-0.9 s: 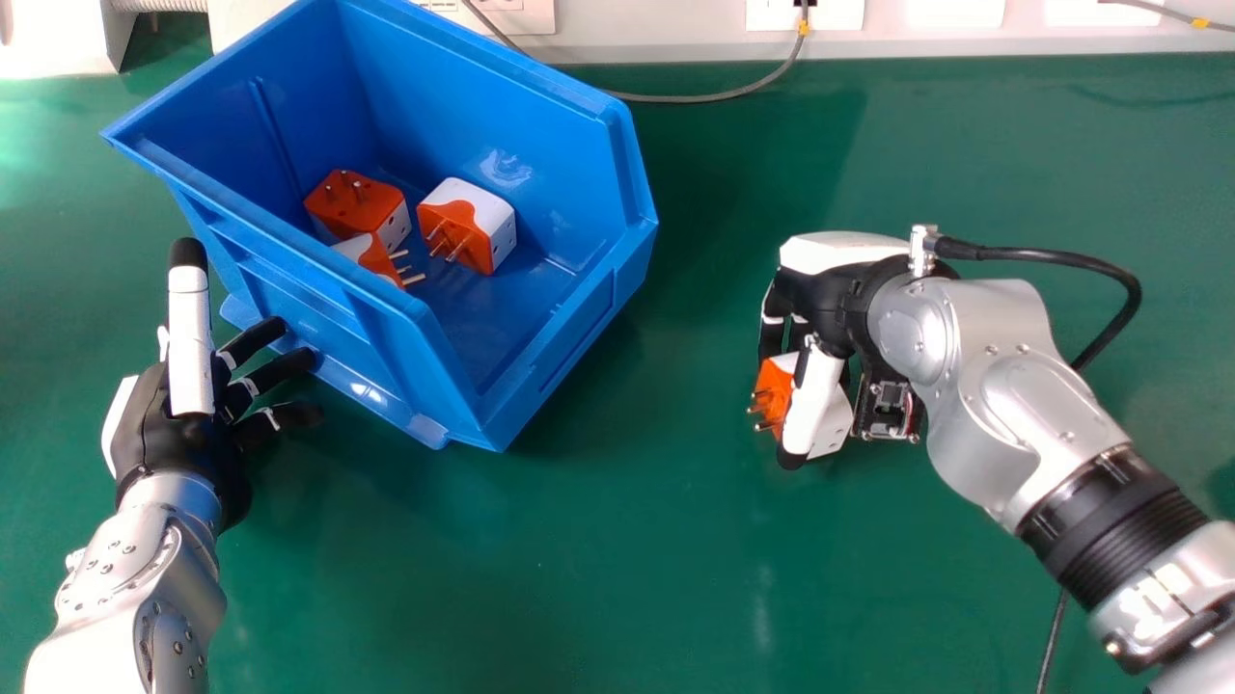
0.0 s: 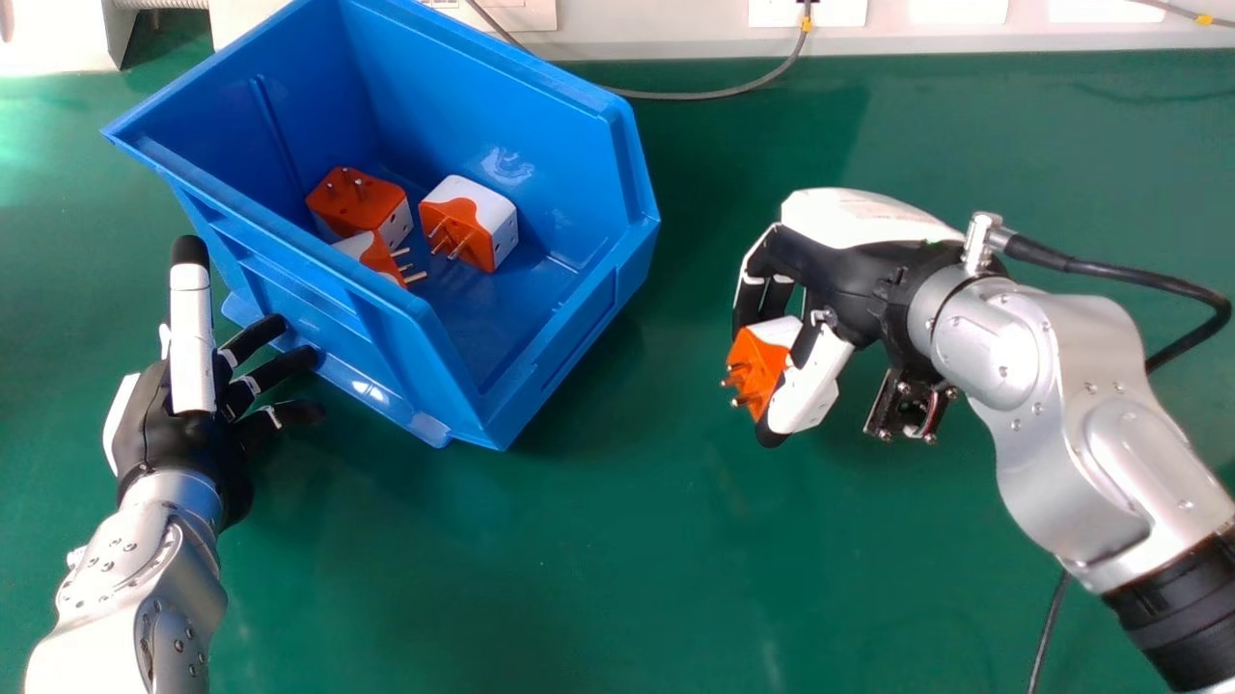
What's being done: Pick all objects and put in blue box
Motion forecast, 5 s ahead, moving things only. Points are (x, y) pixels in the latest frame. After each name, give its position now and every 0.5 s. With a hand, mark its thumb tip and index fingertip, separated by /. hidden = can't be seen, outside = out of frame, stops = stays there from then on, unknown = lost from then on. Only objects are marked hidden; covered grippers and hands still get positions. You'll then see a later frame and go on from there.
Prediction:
orange and white plug adapter: (770, 366) (751, 317) (731, 267) (710, 220) (681, 180) (652, 141) (546, 131) (462, 136) (467, 201) (471, 266) (474, 319)
left robot hand: (189, 245)/(278, 326) (190, 245)/(279, 326) (190, 245)/(279, 326) (192, 244)/(280, 325) (199, 243)/(283, 324) (206, 241)/(286, 322) (206, 240)/(285, 319) (207, 239)/(284, 316) stops
right robot hand: (766, 436)/(745, 339) (743, 394)/(720, 284) (721, 352)/(695, 229) (694, 311)/(671, 176) (655, 273)/(650, 128) (616, 235)/(629, 81) (523, 222)/(510, 79) (452, 213)/(419, 73) (462, 219)/(440, 51) (472, 225)/(460, 29) (519, 229)/(524, 27)

